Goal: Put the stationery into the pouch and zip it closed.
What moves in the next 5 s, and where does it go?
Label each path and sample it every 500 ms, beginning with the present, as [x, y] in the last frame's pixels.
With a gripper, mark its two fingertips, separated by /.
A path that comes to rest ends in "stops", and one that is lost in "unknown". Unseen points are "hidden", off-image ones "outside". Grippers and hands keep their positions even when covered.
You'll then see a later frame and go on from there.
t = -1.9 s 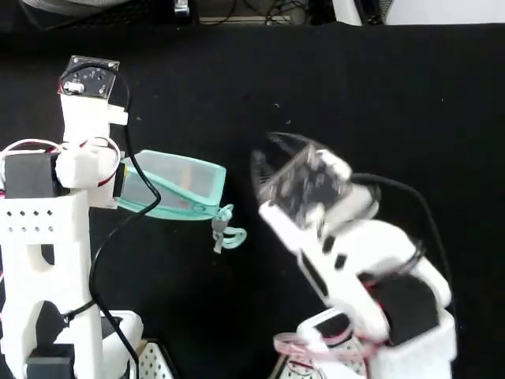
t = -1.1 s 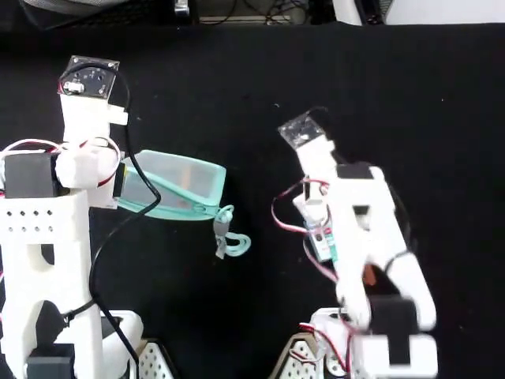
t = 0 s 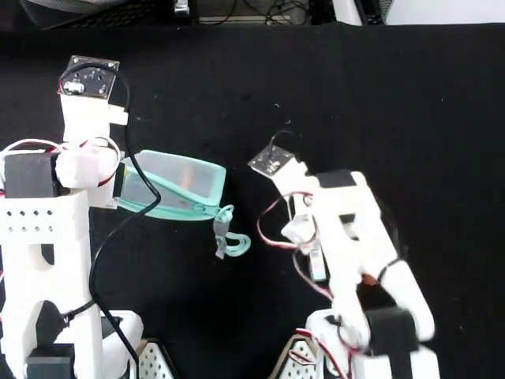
eraser in paper sleeve: [316, 262] [316, 262] [319, 260] hidden hidden hidden [305, 227] hidden hidden [174, 205] [165, 206]
right gripper: [306, 257]/[331, 245] [308, 261]/[331, 249] [309, 255]/[328, 246] [308, 252]/[327, 243] [307, 249]/[325, 240] [304, 232]/[323, 222] [297, 227]/[316, 218] [273, 205]/[291, 193] [245, 177]/[262, 162] [149, 213]/[160, 183] [142, 213]/[149, 186]

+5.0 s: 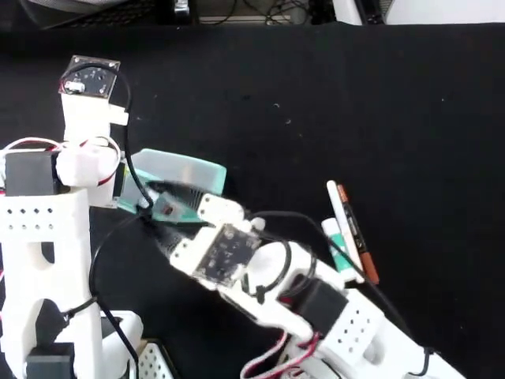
eraser in paper sleeve: [165, 206] [159, 187] hidden hidden hidden hidden hidden hidden hidden hidden hidden
green and white glue stick: [339, 249] [339, 249] [339, 249] hidden [339, 249] [339, 249] [341, 255] [336, 252] [317, 240] [306, 223] [304, 217]
right gripper: [142, 213]/[149, 186] [132, 185]/[141, 162] [139, 177]/[153, 151] [176, 169]/[199, 138] [285, 159]/[325, 138] [320, 233]/[351, 218] [330, 248]/[355, 236] [322, 247]/[343, 234] [302, 235]/[322, 223] [292, 219]/[311, 207] [291, 216]/[309, 203]

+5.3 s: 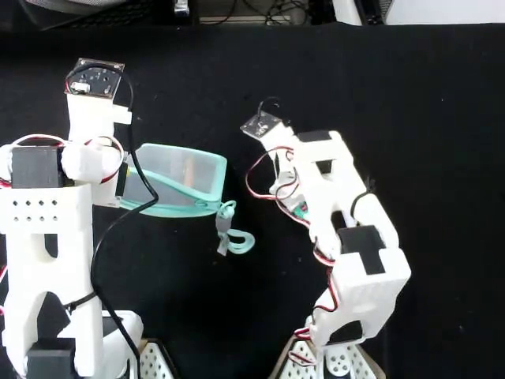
green and white glue stick: [301, 211] [253, 208] [204, 205] [173, 203] [177, 197] [166, 188] [161, 182] stops
right gripper: [289, 212]/[307, 199] [234, 211]/[250, 193] [179, 210]/[194, 187] [146, 211]/[160, 183] [155, 201]/[169, 178] [172, 192]/[190, 162] [245, 158]/[256, 145] [304, 185]/[319, 176] [338, 214]/[358, 204] [341, 216]/[359, 208] [341, 212]/[354, 206]

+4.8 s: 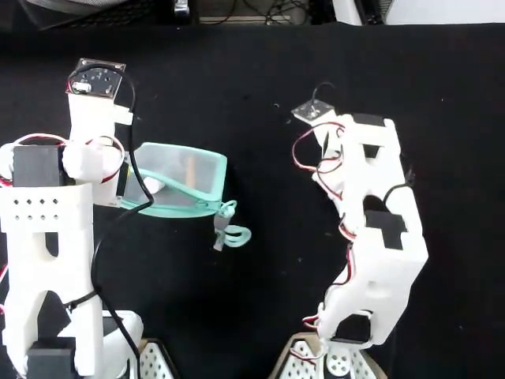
green and white glue stick: [160, 181] [160, 181] [160, 181] [160, 181] [160, 182] [160, 184] [161, 182] hidden hidden hidden [171, 162]
white pen: hidden hidden [355, 223] [278, 223] [205, 221] [161, 217] [164, 206] [169, 187] [176, 176] [186, 190] [190, 194]
right gripper: [340, 213]/[355, 206] [342, 211]/[352, 205] [330, 200]/[341, 192] [257, 212]/[270, 197] [186, 222]/[201, 201] [140, 219]/[153, 199] [141, 205]/[154, 186] [144, 181]/[157, 163] [151, 167]/[163, 151] [170, 199]/[179, 182] [185, 224]/[190, 204]

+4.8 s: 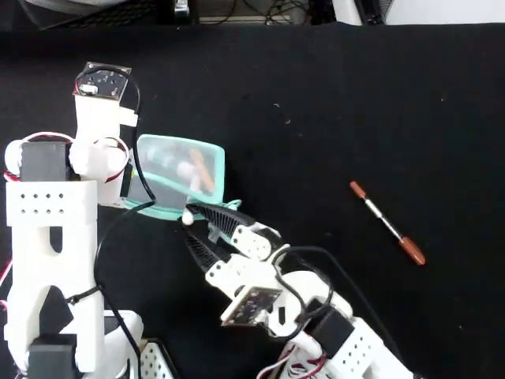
teal mesh zipper pouch: [176, 178] [175, 177] [175, 177] [177, 169] [182, 150] [183, 142] [184, 144] [184, 145] [182, 145] [177, 141] [170, 137]
green and white glue stick: [171, 162] [171, 162] [170, 163] [171, 159] [174, 149] [172, 144] [174, 147] hidden hidden [187, 163] hidden
white pen: [192, 195] [186, 193] [167, 190] [158, 177] [162, 150] [160, 141] hidden hidden hidden [166, 123] [157, 124]
left gripper: [124, 186]/[129, 179] [122, 186]/[127, 179] [121, 183]/[126, 176] [125, 169]/[130, 163] [135, 140]/[140, 134] [135, 131]/[140, 125] [137, 131]/[142, 125] [135, 139]/[140, 133] [128, 144]/[133, 138] [123, 120]/[128, 113] [115, 126]/[119, 119]
right gripper: [181, 223]/[187, 206] [191, 224]/[196, 201] [203, 200]/[216, 173] [218, 185]/[239, 156] [239, 184]/[267, 154] [236, 179]/[269, 142] [221, 170]/[244, 140] [217, 163]/[230, 146] [219, 157]/[228, 148] [214, 150]/[221, 142] [208, 148]/[215, 140]

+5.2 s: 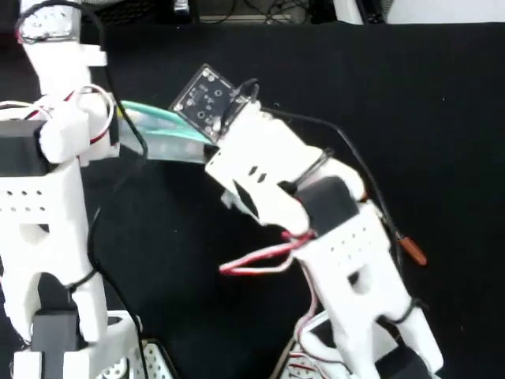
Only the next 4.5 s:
teal mesh zipper pouch: [167, 136] [156, 162] [162, 154] stops
white pen: [154, 124] [144, 148] [154, 137] [151, 137] [149, 138] stops
left gripper: [111, 128]/[116, 122] [101, 150]/[106, 144] [110, 131]/[114, 125] [104, 131]/[109, 124] [101, 131]/[106, 125] [101, 133]/[106, 127] stops
right gripper: [206, 148]/[213, 140] [191, 174]/[198, 165] [194, 145]/[201, 139] [212, 146]/[233, 129] [278, 175]/[310, 153] [344, 210]/[373, 193] [368, 220]/[389, 207] [372, 218]/[385, 209] [361, 201]/[370, 193] [341, 178]/[350, 170]

